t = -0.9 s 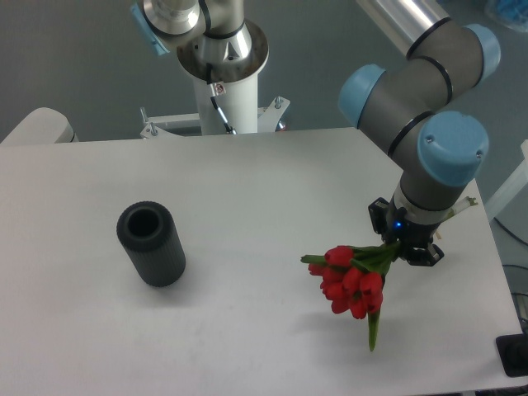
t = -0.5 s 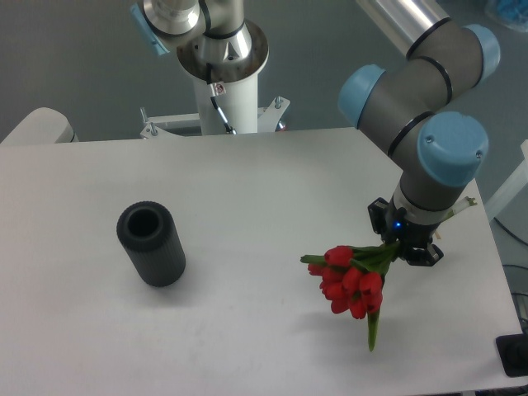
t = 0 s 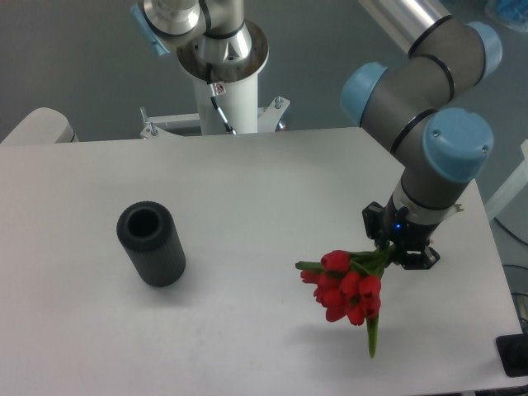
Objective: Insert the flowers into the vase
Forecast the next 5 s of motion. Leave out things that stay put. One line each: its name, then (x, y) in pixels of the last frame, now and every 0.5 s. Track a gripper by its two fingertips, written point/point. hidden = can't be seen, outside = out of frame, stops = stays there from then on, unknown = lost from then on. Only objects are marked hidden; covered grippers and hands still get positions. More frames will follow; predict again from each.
red tulip bouquet: (351, 282) (315, 285) (265, 275) (218, 255) (187, 202) (157, 152) (122, 147) (124, 149) (127, 153) (129, 163) (130, 176)
gripper: (385, 262)/(380, 258) (349, 271)/(347, 269) (287, 271)/(284, 269) (226, 274)/(224, 271) (177, 218)/(175, 215) (146, 186)/(144, 183) (107, 185)/(104, 180) (113, 190)/(110, 185) (120, 191)/(117, 186) (121, 200)/(118, 194) (128, 214)/(122, 205)

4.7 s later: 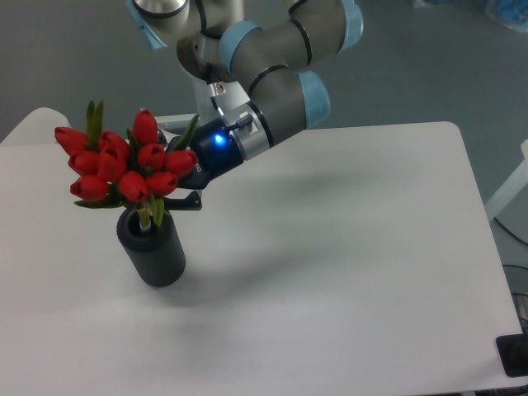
red tulip bouquet: (130, 167) (131, 181) (132, 194) (133, 208) (139, 211) (145, 214) (147, 209) (148, 198) (148, 189) (151, 180) (149, 178)
black cylindrical vase: (152, 243) (152, 243) (152, 243) (152, 243) (152, 243) (152, 243) (162, 238) (167, 236) stops
gripper: (123, 204)/(119, 197) (129, 217)/(123, 207) (136, 234)/(119, 200) (139, 238)/(121, 202) (151, 242)/(131, 205) (165, 243)/(143, 205) (187, 243)/(161, 203) (204, 238)/(176, 200) (224, 234)/(193, 197) (289, 240)/(250, 205) (355, 261)/(313, 230)

